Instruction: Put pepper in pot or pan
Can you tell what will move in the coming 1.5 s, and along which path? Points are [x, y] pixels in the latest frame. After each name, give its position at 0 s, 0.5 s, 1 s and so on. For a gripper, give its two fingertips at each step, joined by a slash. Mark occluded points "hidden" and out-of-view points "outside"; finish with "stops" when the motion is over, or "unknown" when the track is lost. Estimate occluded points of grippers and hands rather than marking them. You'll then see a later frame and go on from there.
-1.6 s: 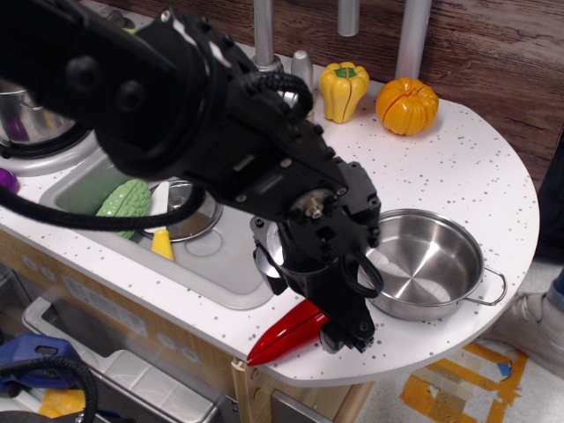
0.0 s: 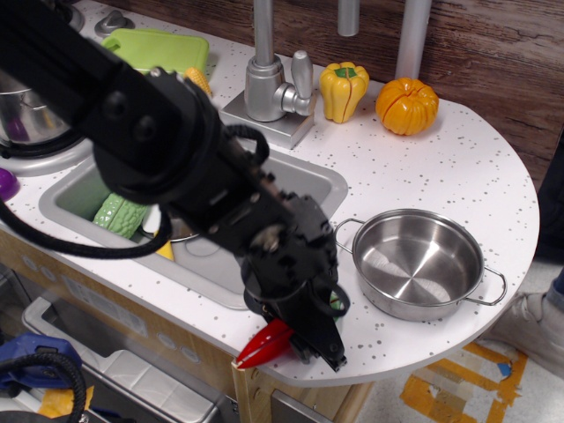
red chili pepper: [291, 328] [321, 264] [353, 233] [386, 248]
black robot gripper: [271, 323]/[307, 361] [304, 253]/[342, 290] [337, 217]/[376, 253] [368, 231]/[407, 270]

